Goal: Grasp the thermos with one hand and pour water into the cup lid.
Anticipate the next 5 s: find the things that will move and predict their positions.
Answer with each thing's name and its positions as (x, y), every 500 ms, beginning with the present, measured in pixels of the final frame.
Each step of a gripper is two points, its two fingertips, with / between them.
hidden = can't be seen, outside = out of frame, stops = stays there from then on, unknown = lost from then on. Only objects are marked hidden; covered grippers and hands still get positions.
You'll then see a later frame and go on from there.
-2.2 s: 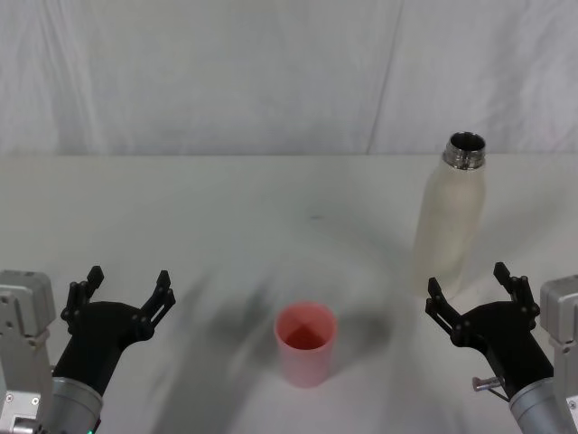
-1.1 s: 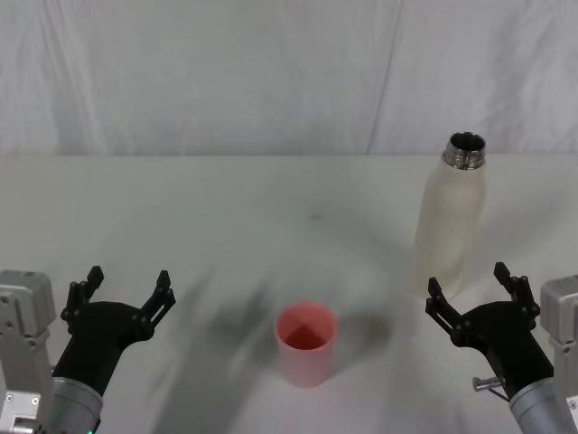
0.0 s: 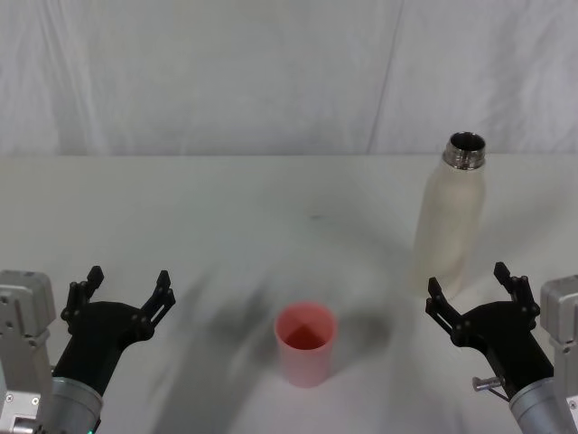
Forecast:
robot's right gripper: (433, 276)/(495, 264) (433, 276)/(495, 264) (434, 276)/(496, 264) (438, 273)/(497, 263) (432, 264)/(488, 253) (428, 258)/(482, 248) (422, 249)/(475, 240) (419, 242)/(471, 234) (421, 239)/(474, 232) stops

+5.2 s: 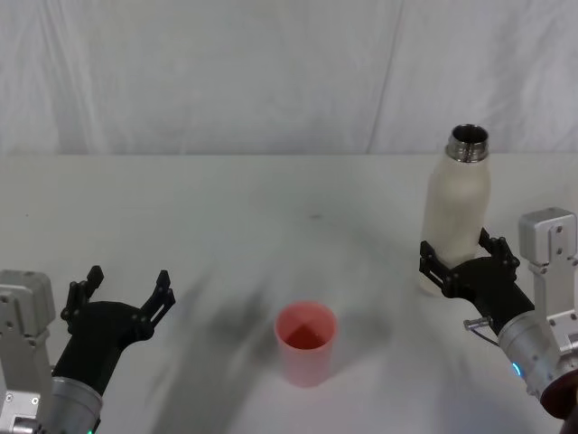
cream thermos bottle: (455, 214) (457, 213) (456, 222) (451, 238) (444, 250) (435, 260) (426, 270) (420, 271) (415, 268) (412, 265) (412, 265)
robot's right gripper: (424, 239)/(475, 228) (432, 240)/(487, 217) (439, 249)/(493, 216) (447, 263)/(495, 226) (444, 268)/(486, 230) (439, 270)/(475, 233) (431, 283)/(457, 245) (431, 278)/(456, 240) (423, 276)/(448, 236) stops

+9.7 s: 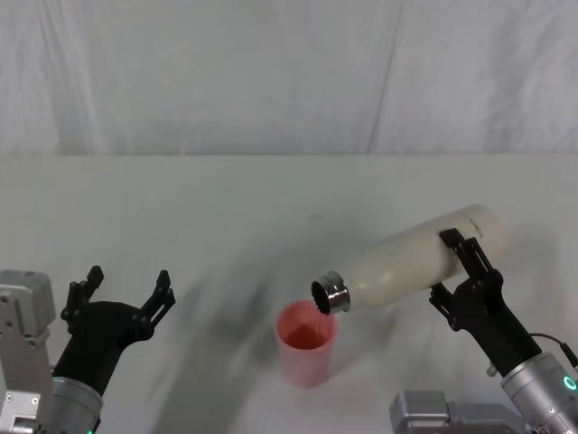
cream thermos bottle: (413, 259) (412, 259) (411, 261) (411, 262) (410, 262) (410, 262) (409, 262) (410, 260) (411, 258) (424, 247) (454, 226)
robot's right gripper: (423, 269)/(443, 231) (422, 269)/(443, 230) (422, 271)/(442, 233) (422, 272)/(442, 234) (421, 271)/(441, 233) (420, 272)/(440, 234) (420, 271)/(440, 233) (420, 272)/(440, 233) (420, 272)/(441, 233) (419, 265)/(451, 223) (433, 250)/(485, 214)

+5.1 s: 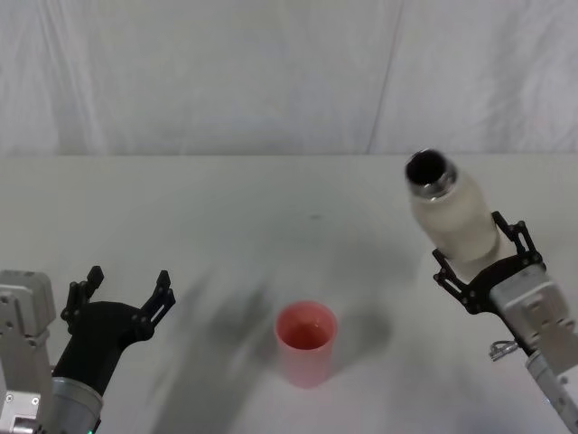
cream thermos bottle: (460, 222) (478, 215) (476, 215) (471, 212) (465, 216) (463, 221) stops
robot's right gripper: (436, 247)/(491, 213) (448, 243)/(503, 225) (442, 244)/(494, 232) (438, 237)/(489, 228) (431, 242)/(482, 233) (431, 246)/(481, 238) (431, 247)/(481, 238) (429, 247)/(483, 238) (430, 250)/(484, 240) (434, 258)/(487, 248) (438, 271)/(492, 261)

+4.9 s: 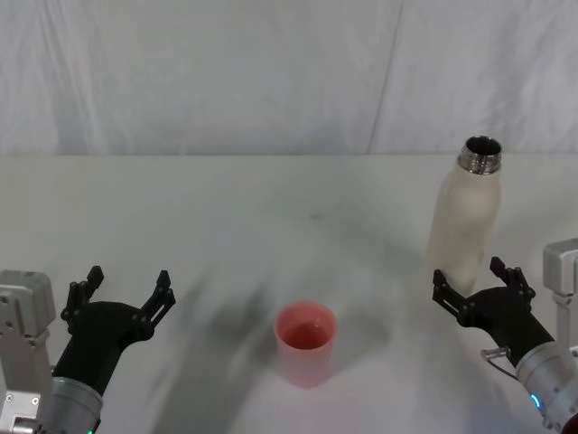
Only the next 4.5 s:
robot's right gripper: (437, 269)/(490, 259) (446, 271)/(502, 262) (436, 265)/(496, 249) (409, 277)/(468, 257) (399, 283)/(456, 262) stops

